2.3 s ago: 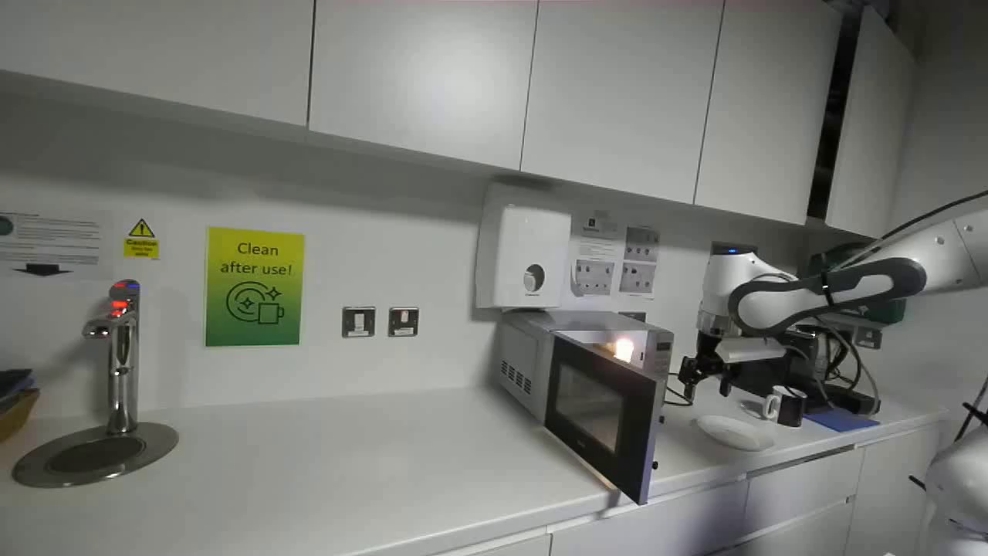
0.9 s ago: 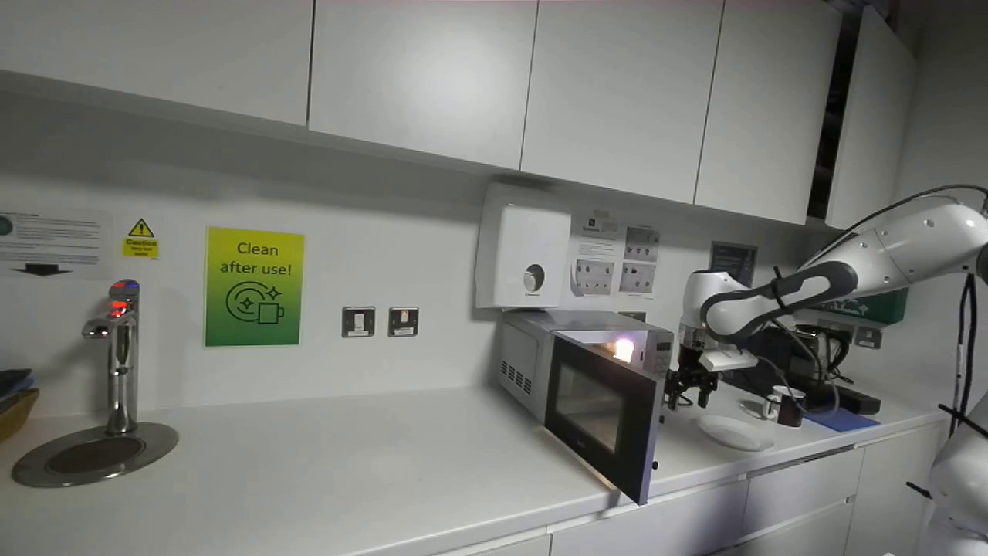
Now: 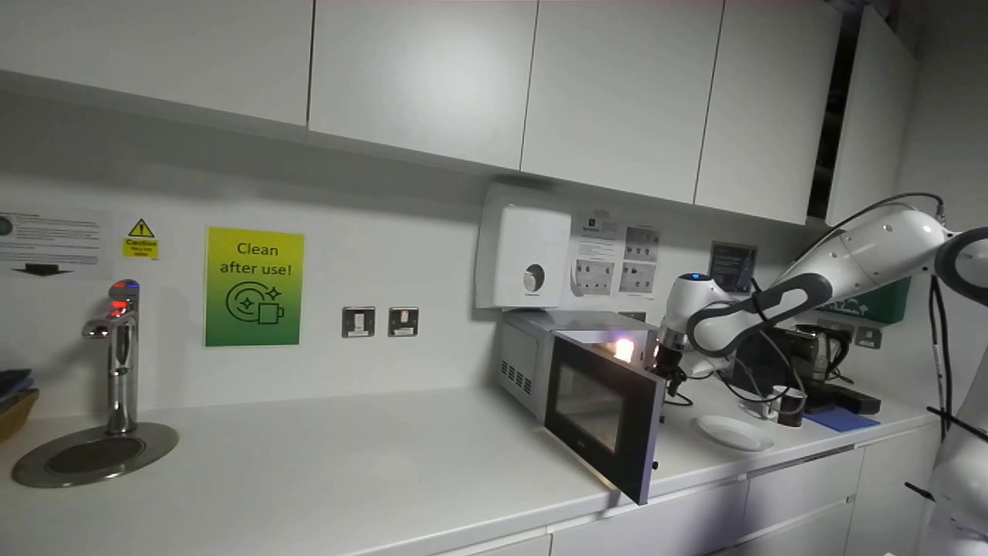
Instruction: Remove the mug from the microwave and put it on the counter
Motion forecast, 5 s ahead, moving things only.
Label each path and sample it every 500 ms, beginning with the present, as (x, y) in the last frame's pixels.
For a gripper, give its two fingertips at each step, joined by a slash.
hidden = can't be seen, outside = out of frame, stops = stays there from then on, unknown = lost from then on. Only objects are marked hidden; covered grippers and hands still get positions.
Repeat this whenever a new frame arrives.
gripper: (669, 394)/(646, 401) (656, 394)/(634, 402) (645, 395)/(624, 402) (636, 395)/(615, 402) (628, 393)/(607, 400) (623, 390)/(603, 397) (618, 391)/(598, 398) (617, 391)/(597, 400) stops

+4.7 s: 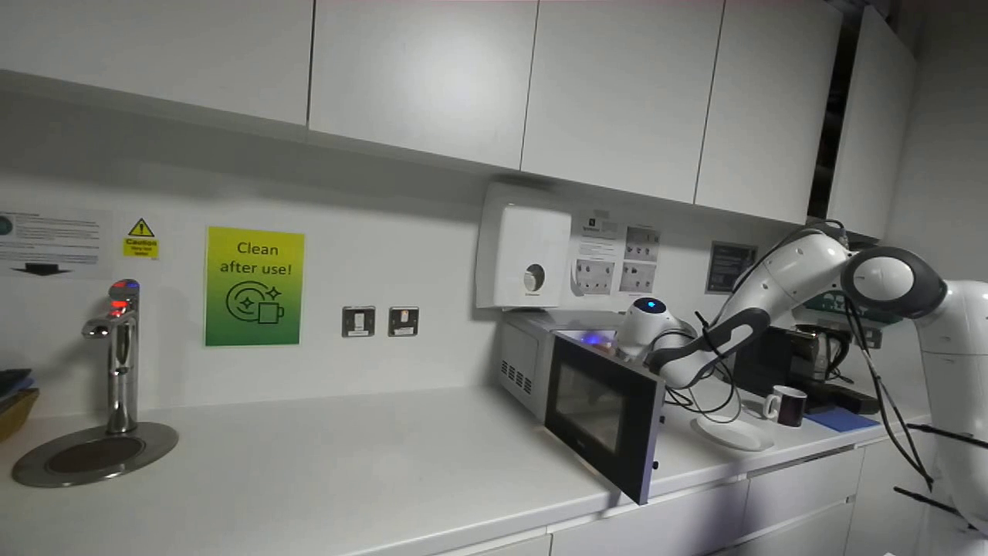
gripper: (614, 394)/(592, 403) (613, 391)/(590, 400) (614, 389)/(590, 397) (615, 391)/(591, 398) (613, 388)/(588, 394) (610, 380)/(586, 385) (610, 377)/(586, 382) (604, 379)/(580, 385) (598, 376)/(575, 381) stops

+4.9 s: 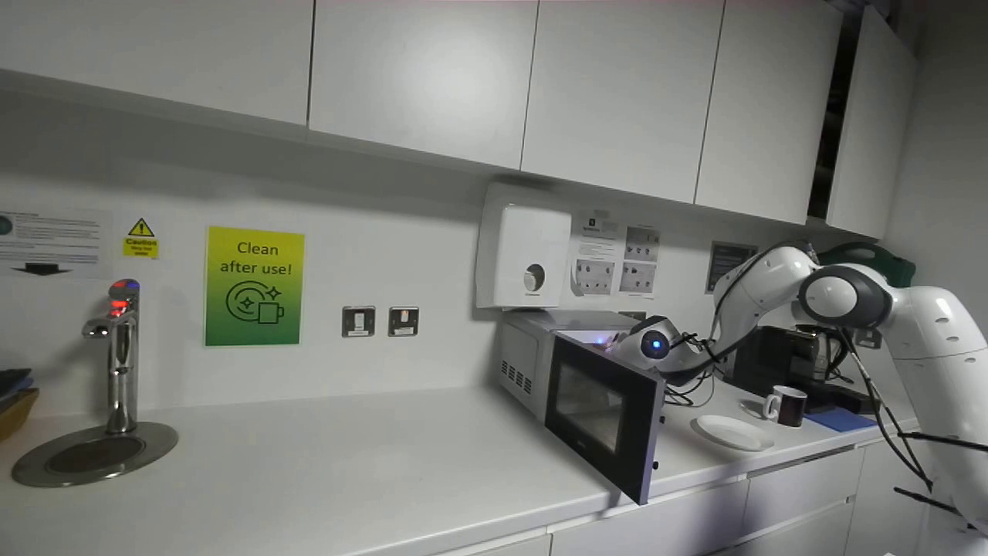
gripper: (592, 376)/(576, 380) (590, 377)/(573, 382) (585, 380)/(570, 385) (584, 381)/(570, 385) (581, 377)/(568, 382) (576, 375)/(562, 379) (572, 377)/(562, 380) (575, 376)/(562, 380) (581, 374)/(567, 378) (582, 372)/(569, 375) (582, 366)/(571, 369)

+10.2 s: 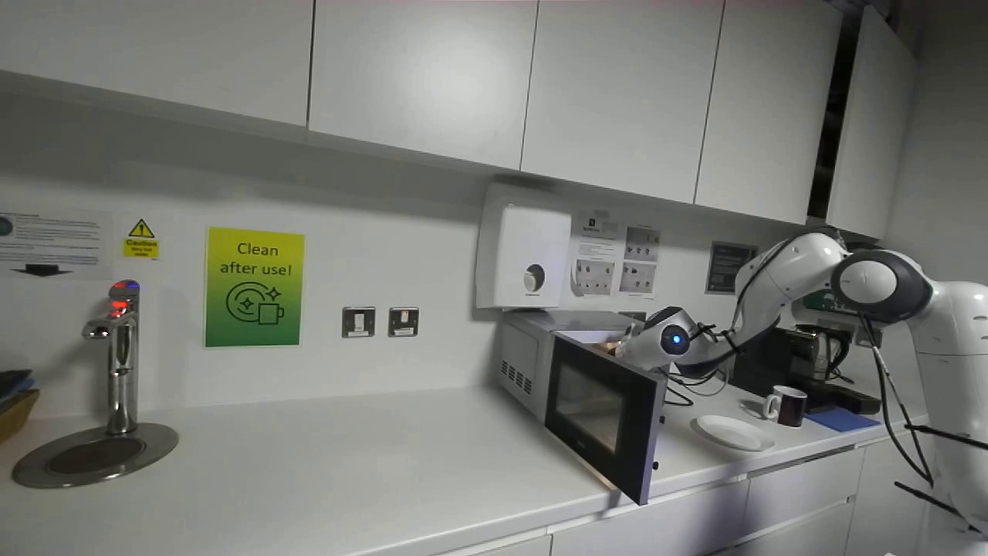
gripper: (593, 371)/(591, 371) (597, 368)/(595, 369) (603, 369)/(600, 369) (613, 371)/(611, 372) (625, 378)/(623, 379) (637, 386)/(635, 387) (650, 385)/(647, 386) (653, 385)/(650, 386) (653, 395)/(651, 396) (653, 398)/(651, 399) (652, 407)/(650, 408)

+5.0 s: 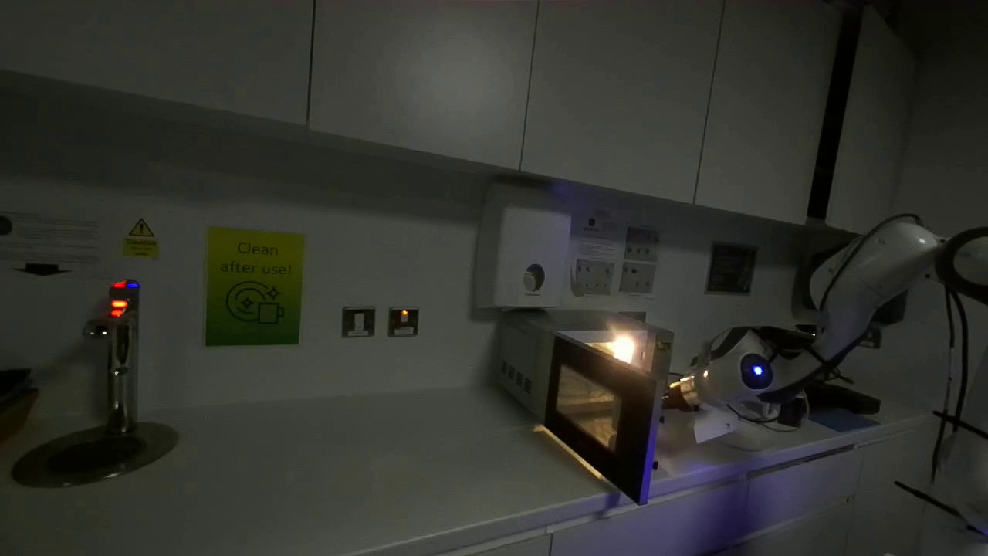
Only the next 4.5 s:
gripper: (652, 407)/(650, 408) (651, 413)/(649, 414) (655, 412)/(644, 416) (663, 415)/(641, 424) (666, 420)/(645, 427) (679, 425)/(657, 428) (684, 425)/(662, 427) (678, 418)/(656, 420) stops

